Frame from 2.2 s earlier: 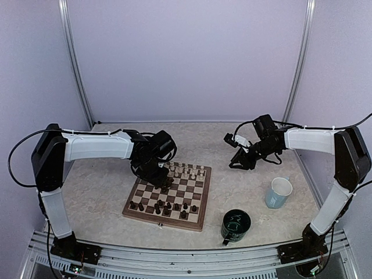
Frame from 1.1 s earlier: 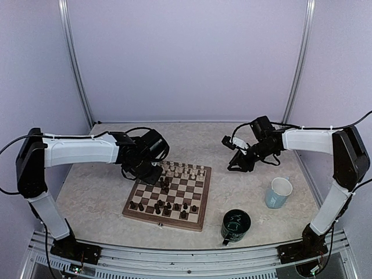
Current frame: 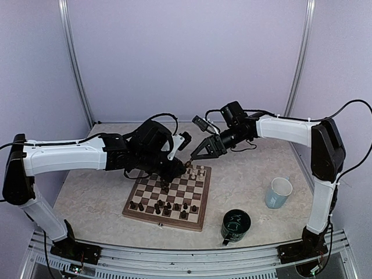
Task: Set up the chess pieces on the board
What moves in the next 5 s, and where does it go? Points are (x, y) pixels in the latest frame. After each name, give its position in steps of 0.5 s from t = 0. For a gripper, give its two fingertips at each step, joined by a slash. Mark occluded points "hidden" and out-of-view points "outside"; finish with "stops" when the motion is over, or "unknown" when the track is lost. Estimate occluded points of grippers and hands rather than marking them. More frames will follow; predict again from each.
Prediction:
dark chess pawn: (188, 164) (188, 165) (188, 164) (178, 169) (160, 185) (153, 198) (152, 201) stops
dark chess bishop: hidden hidden hidden (152, 127) (137, 119) (134, 117) (134, 116) (135, 117) (135, 117) (147, 127) (169, 151)
robot's left gripper: (182, 169)/(185, 171) (183, 170)/(185, 172) (176, 170)/(178, 171) (151, 119)/(154, 120) (129, 123)/(132, 123) (130, 121)/(133, 121) (131, 121)/(133, 121) (131, 122)/(134, 122) (132, 122)/(134, 122) (143, 130)/(146, 130) (167, 153)/(169, 153)
robot's right gripper: (193, 158)/(192, 157) (190, 162)/(189, 162) (192, 160)/(192, 159) (181, 172)/(181, 170) (151, 182)/(151, 180) (152, 202)/(152, 200) (153, 202)/(153, 201) (151, 202)/(151, 200) (151, 204)/(150, 198) (161, 167)/(161, 160) (191, 159)/(190, 148)

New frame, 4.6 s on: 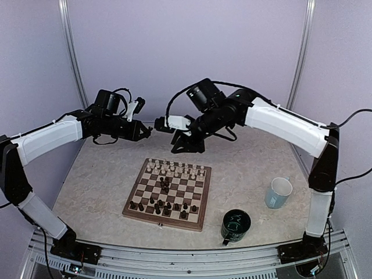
dark chess bishop: (149, 130) (174, 156) hidden hidden (182, 160) (191, 144) (195, 140) (193, 144) (168, 172) hidden hidden
robot's left gripper: (147, 133)/(150, 134) (172, 159)/(173, 160) (178, 170)/(179, 171) (177, 172)/(179, 172) (164, 141)/(169, 143) (182, 131)/(189, 137) (191, 134)/(198, 139) (194, 138)/(197, 139) (165, 165)/(168, 167) (150, 195)/(152, 196) (150, 203)/(153, 204)
robot's right gripper: (172, 153)/(173, 146) (189, 162)/(188, 150) (183, 170)/(181, 160) (183, 171)/(182, 167) (194, 160)/(194, 156) (196, 145)/(196, 143) (197, 146)/(197, 145) (200, 148)/(198, 145) (221, 155)/(221, 148) stops

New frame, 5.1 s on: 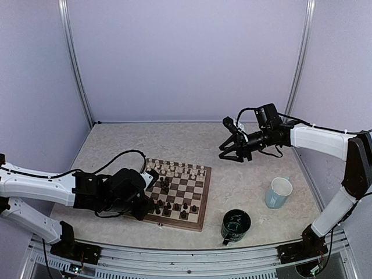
dark chess rook: (165, 188) (165, 188) (165, 188) (165, 188) (165, 188) (165, 188) (165, 188) (165, 188) (165, 188) (167, 185) (172, 177)
tall dark chess piece: (167, 183) (167, 183) (167, 183) (167, 183) (167, 183) (167, 183) (167, 183) (167, 183) (167, 183) (163, 183) (156, 183)
robot's left gripper: (150, 203)/(153, 205) (149, 201)/(152, 203) (150, 204)/(153, 206) (149, 205)/(152, 207) (147, 204)/(152, 207) (149, 187)/(158, 191) (154, 184)/(163, 186) (155, 185)/(163, 186) (156, 186)/(164, 187) (156, 187)/(159, 188) (156, 178)/(158, 178)
robot's right gripper: (220, 156)/(221, 149) (220, 157)/(221, 149) (220, 157)/(221, 150) (220, 158)/(221, 151) (220, 159)/(220, 151) (220, 159)/(220, 151) (220, 159)/(220, 151) (221, 161)/(221, 153) (221, 162)/(221, 154) (220, 164)/(220, 157) (210, 162)/(210, 156)

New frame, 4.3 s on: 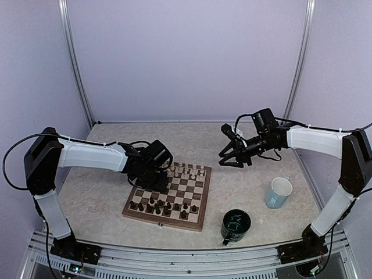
dark chess rook: (165, 188) (170, 181) (174, 173) (179, 167) (181, 165) (185, 162) (190, 192) (191, 216) stops
dark chess pawn: hidden hidden hidden hidden hidden (173, 171) (161, 124) (153, 142) stops
tall dark chess piece: (167, 183) (160, 183) (153, 184) (146, 184) stops
robot's left gripper: (157, 186)/(162, 187) (151, 186)/(154, 187) (163, 173)/(165, 174) (174, 173)/(176, 174) (175, 173)/(177, 174) (170, 173)/(172, 175) (160, 129)/(162, 129) (149, 144)/(151, 144) stops
robot's right gripper: (220, 163)/(220, 156) (218, 166)/(218, 159) (199, 161)/(199, 157) (186, 161)/(185, 160) (182, 165)/(181, 165) (188, 159)/(188, 159) (192, 197)/(191, 194) (192, 218)/(191, 215) (193, 219)/(192, 217) (193, 220)/(192, 215) (191, 219)/(190, 214)

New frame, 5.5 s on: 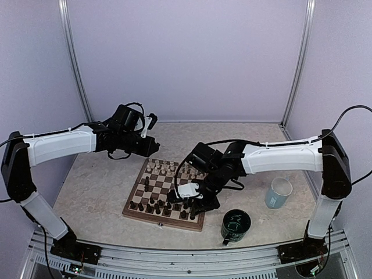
dark chess pawn: (158, 145) (184, 167) (188, 170) (190, 169) (191, 168) (193, 160) (194, 157) (194, 156) (180, 154) (145, 179) (141, 195)
robot's left gripper: (156, 149)/(158, 149) (180, 168)/(182, 169) (185, 181)/(186, 181) (185, 182)/(186, 182) (166, 169)/(171, 171) (182, 150)/(188, 153) (189, 153)/(194, 156) (196, 154)/(198, 155) (179, 151)/(181, 151) (140, 173)/(142, 174) (138, 193)/(141, 193)
robot's right gripper: (193, 214)/(190, 206) (196, 171)/(195, 161) (191, 178)/(189, 166) (189, 182)/(188, 179) (194, 173)/(193, 170) (195, 162)/(194, 160) (195, 162)/(195, 160) (195, 163)/(195, 161) (202, 167)/(200, 158) (217, 168)/(217, 159) (217, 169)/(217, 159)

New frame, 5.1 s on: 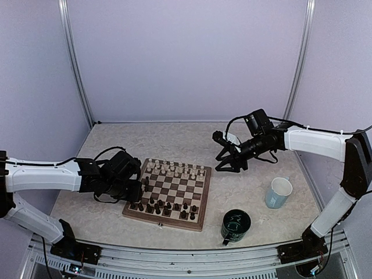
tall dark chess piece: (146, 184) (146, 184) (146, 184) hidden hidden hidden hidden (164, 171) (169, 172) (179, 174) (180, 175)
robot's left gripper: (139, 194)/(141, 194) (142, 198)/(145, 198) (144, 197)/(147, 197) (142, 191)/(150, 192) (143, 185)/(151, 185) (145, 189)/(151, 189) (147, 187)/(150, 187) (147, 175)/(151, 176) (169, 176)/(172, 177) (176, 178)/(178, 180) (178, 180)/(180, 182)
robot's right gripper: (217, 169)/(217, 159) (217, 169)/(217, 159) (217, 169)/(217, 159) (217, 170)/(217, 160) (217, 171)/(218, 161) (217, 171)/(218, 162) (217, 171)/(218, 162) (212, 162)/(212, 153) (190, 164)/(188, 161) (184, 171)/(182, 170) (182, 170)/(181, 170)

